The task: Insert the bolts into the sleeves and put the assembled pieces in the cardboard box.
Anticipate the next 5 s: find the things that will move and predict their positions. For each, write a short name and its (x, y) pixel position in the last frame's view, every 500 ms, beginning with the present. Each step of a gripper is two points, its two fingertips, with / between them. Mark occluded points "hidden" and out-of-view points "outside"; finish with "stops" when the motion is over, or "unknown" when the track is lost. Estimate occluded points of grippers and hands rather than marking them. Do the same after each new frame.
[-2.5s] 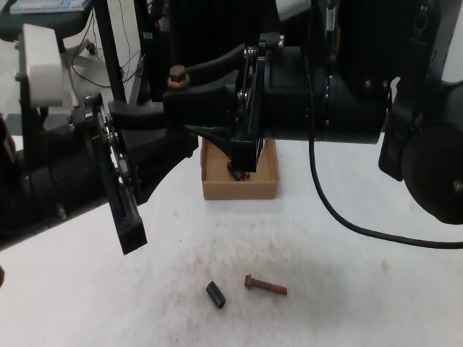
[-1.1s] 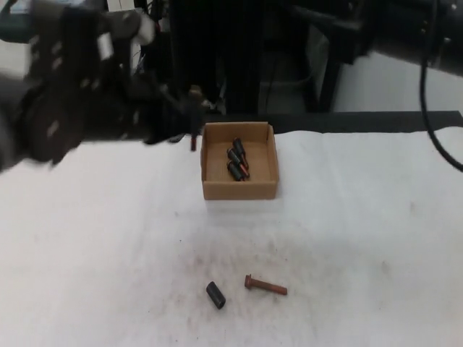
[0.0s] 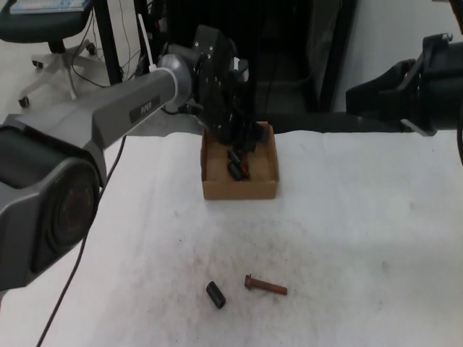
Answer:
rusty bolt: hidden (264, 166) (259, 166) (251, 166) (250, 166) (250, 166) (250, 166) (250, 166) (250, 166) (250, 166) hidden
black sleeve: (258, 133) (263, 155) (258, 162) (251, 163) (250, 163) (250, 163) (250, 163) (250, 163) (250, 163) (250, 163) hidden
rusty bolt: (265, 286) (265, 286) (265, 286) (265, 286) (265, 286) (265, 286) (265, 286) (265, 286) (264, 290) (264, 287) (266, 276)
left gripper: (261, 135)/(251, 130) (259, 146)/(240, 141) (257, 186)/(228, 187) (177, 250)/(152, 230) (154, 281)/(156, 250) (141, 276)/(139, 237) (137, 274)/(134, 234) (137, 273)/(133, 233) (136, 278)/(132, 240) (135, 280)/(132, 243) (137, 279)/(137, 245)
right gripper: (348, 103)/(352, 94) (348, 106)/(352, 96) (348, 115)/(352, 106) (331, 152)/(334, 141) (274, 220)/(274, 209) (283, 286)/(274, 268) (272, 294)/(266, 277) (264, 292)/(260, 278) (262, 297)/(261, 283) (257, 293)/(259, 279) (259, 280)/(260, 267)

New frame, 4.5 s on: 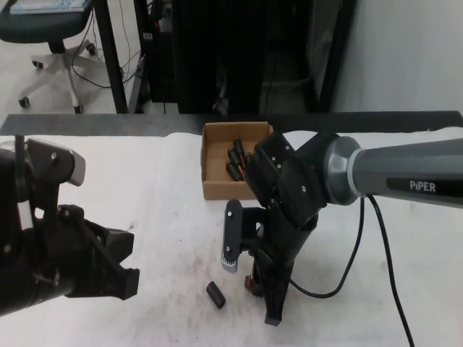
rusty bolt: (264, 288) (266, 276) (320, 175) (353, 164) (354, 171) stops
black sleeve: (216, 295) (216, 295) (216, 295) (216, 295) (216, 295) (216, 295) (216, 295) (216, 296) (215, 296) (210, 304) (231, 287)
left gripper: (135, 280)/(132, 243) (137, 279)/(137, 245) (166, 278)/(165, 263) (219, 278)/(195, 276) (229, 279)/(205, 272) (231, 283)/(208, 281) (232, 284)/(212, 280) (226, 294)/(205, 288) (223, 297)/(202, 291) (216, 313)/(200, 299) (226, 298)/(233, 278)
right gripper: (257, 293)/(259, 280) (259, 281)/(260, 268) (309, 171)/(313, 159) (340, 155)/(342, 141) (342, 160)/(344, 145) stops

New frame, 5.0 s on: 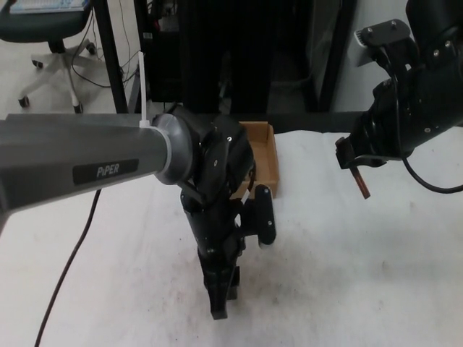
rusty bolt: (353, 168) (353, 168) (353, 168) (353, 168) (353, 168) (354, 168) (354, 168) (360, 159) (319, 113) (279, 66) (238, 20)
black sleeve: (231, 287) (234, 286) (232, 287) (232, 286) (232, 286) (228, 283) (224, 279) hidden hidden hidden (260, 120)
left gripper: (226, 298)/(233, 278) (233, 296)/(229, 280) (244, 292)/(222, 288) (245, 287)/(223, 288) (246, 283)/(225, 288) (240, 281)/(222, 285) (233, 279)/(218, 281) (219, 230)/(207, 233) (237, 197)/(224, 192) (254, 165)/(242, 151) (271, 132)/(259, 111)
right gripper: (341, 160)/(346, 145) (341, 160)/(346, 145) (341, 160)/(346, 145) (341, 160)/(346, 145) (341, 160)/(346, 145) (342, 160)/(346, 145) (343, 159)/(347, 145) (350, 147)/(353, 133) outside outside outside

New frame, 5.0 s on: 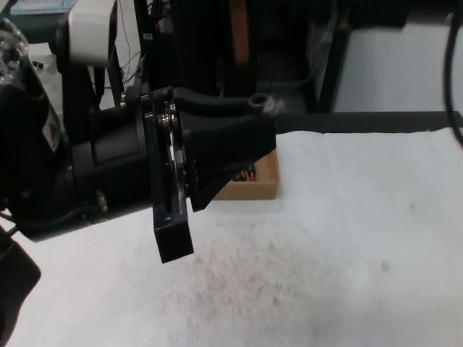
rusty bolt: (238, 20) (238, 23) (237, 16) (239, 8) (250, 5) (255, 4) (246, 7) (238, 12) (236, 18) (236, 28) (237, 32)
black sleeve: (260, 120) (260, 96) (260, 86) (258, 102) (245, 82) (238, 72) (238, 76) (239, 85) (241, 92) (241, 97) (242, 100)
left gripper: (271, 132)/(259, 111) (272, 111)/(259, 88) (272, 101)/(259, 77) (270, 114)/(257, 92) (258, 94)/(244, 74) (251, 83)/(236, 64) (250, 86)/(235, 68) (251, 94)/(237, 76) (253, 102)/(239, 83) (253, 107)/(239, 88) (254, 110)/(240, 91)

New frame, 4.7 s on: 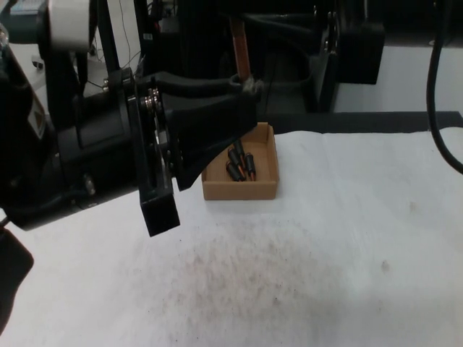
rusty bolt: (237, 32) (237, 32) (237, 31) (234, 40) (232, 32) (229, 18) stops
black sleeve: (242, 100) (242, 101) (243, 101) (250, 106) (249, 102) (247, 105) (244, 98) (241, 89) (240, 84) (239, 82) (237, 78)
left gripper: (253, 109)/(239, 90) (254, 110)/(241, 91) (255, 111)/(242, 93) (263, 116)/(249, 97) (261, 112)/(247, 93) (258, 113)/(244, 96) (255, 106)/(242, 89) (254, 97)/(239, 81) (253, 92)/(238, 76) (252, 90)/(237, 74) (251, 86)/(235, 70)
right gripper: (221, 4)/(229, 0) (220, 3)/(229, 0) (219, 3)/(228, 0) (217, 14)/(226, 1) (216, 10)/(225, 2) (215, 0)/(224, 0) stops

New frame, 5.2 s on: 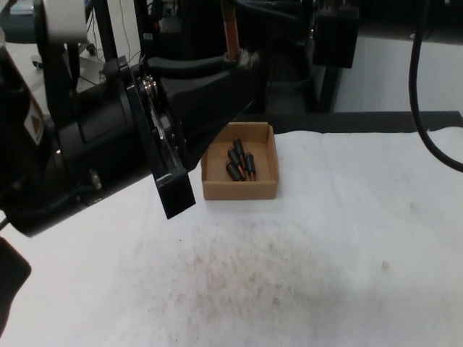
rusty bolt: (229, 20) (220, 49) (219, 55) (226, 88) (230, 111) (234, 106) (238, 102) (239, 120) (238, 155) (238, 164) (239, 166)
black sleeve: (237, 78) (226, 75) (223, 74) (224, 76) (229, 103) (234, 100) (238, 97) (238, 118) (237, 154) (239, 162) (242, 163)
left gripper: (250, 85)/(234, 69) (239, 80)/(222, 66) (236, 78)/(219, 64) (237, 81)/(221, 67) (241, 108)/(226, 93) (242, 105)/(230, 92) (243, 102)/(234, 92) (247, 110)/(233, 105) (252, 125)/(228, 126) outside outside
right gripper: (214, 0)/(223, 0) (210, 30)/(216, 12) (210, 40)/(216, 19) (216, 26)/(219, 13) (231, 7)/(233, 25) (324, 23)/(326, 27) (417, 39)/(419, 30) outside outside outside outside

